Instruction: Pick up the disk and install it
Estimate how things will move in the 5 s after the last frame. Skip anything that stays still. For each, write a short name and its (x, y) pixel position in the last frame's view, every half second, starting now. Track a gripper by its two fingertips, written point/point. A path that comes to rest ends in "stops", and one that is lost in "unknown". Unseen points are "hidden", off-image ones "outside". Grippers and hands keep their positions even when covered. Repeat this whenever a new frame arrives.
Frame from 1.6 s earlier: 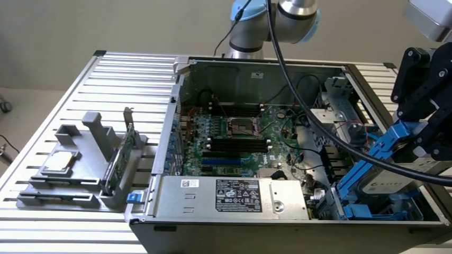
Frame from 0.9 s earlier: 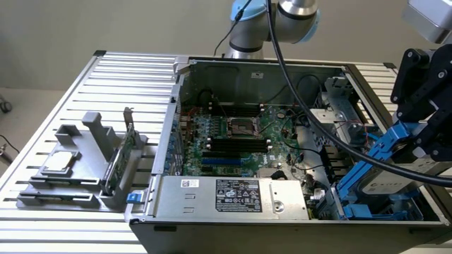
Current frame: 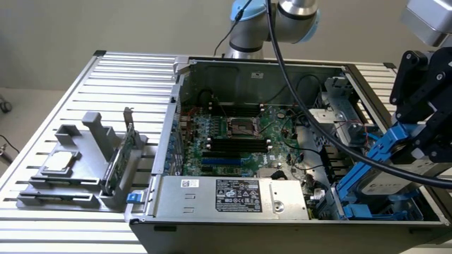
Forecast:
hard disk in blue caddy: (389, 169) (389, 169) (388, 170) (388, 170) (387, 171) (386, 172) (385, 173) (383, 174) (382, 176) (380, 178) (375, 184)
gripper: (394, 147)/(404, 164) (393, 148)/(403, 165) (392, 149)/(403, 165) (391, 149)/(402, 166) (391, 150)/(401, 166) (390, 150)/(400, 166) (389, 151)/(398, 167) (387, 152)/(396, 168) (385, 153)/(394, 169) (383, 154)/(392, 170) (382, 155)/(390, 171)

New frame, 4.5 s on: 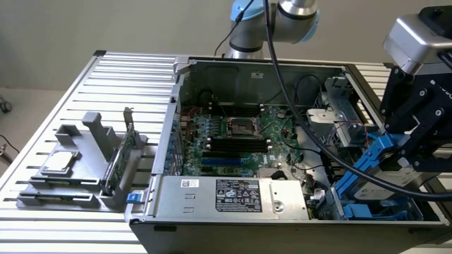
hard disk in blue caddy: (380, 178) (375, 184) (369, 190) (364, 197) (359, 203) stops
gripper: (383, 154)/(392, 170) (382, 155)/(390, 171) (379, 150)/(393, 176) (382, 151)/(397, 177) (391, 151)/(407, 177) (394, 153)/(408, 176) (397, 159)/(404, 170) stops

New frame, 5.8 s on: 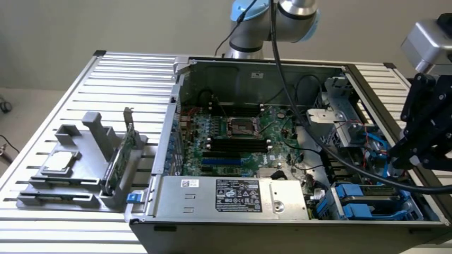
gripper: (401, 159)/(405, 169) (402, 159)/(405, 170) (403, 160)/(405, 171) (404, 161)/(405, 171) (405, 162)/(405, 172) (406, 163)/(405, 173) (407, 165)/(404, 173) (408, 166)/(404, 174) (409, 168)/(404, 175) (410, 169)/(404, 176) (411, 171)/(404, 177)

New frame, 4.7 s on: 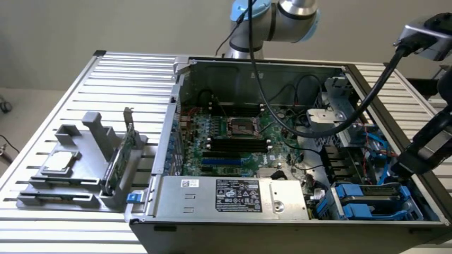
gripper: (411, 170)/(404, 176) (411, 172)/(404, 177) (413, 173)/(404, 178) (413, 174)/(404, 178) (413, 175)/(403, 179) (414, 177)/(403, 179) (416, 179)/(404, 180) (417, 180)/(404, 180) (417, 181)/(404, 180) (417, 183)/(403, 181) (414, 183)/(400, 180)

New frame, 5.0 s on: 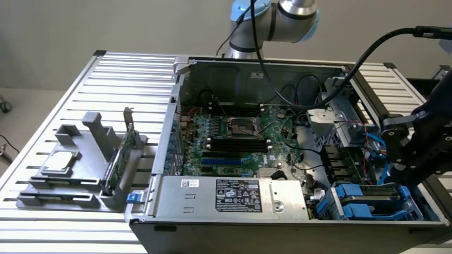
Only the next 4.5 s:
gripper: (414, 183)/(400, 180) (410, 179)/(396, 175) (408, 176)/(394, 172) (407, 176)/(394, 171) (407, 176)/(394, 171) (406, 177)/(394, 171) (406, 178)/(394, 171) (406, 179)/(394, 172) stops

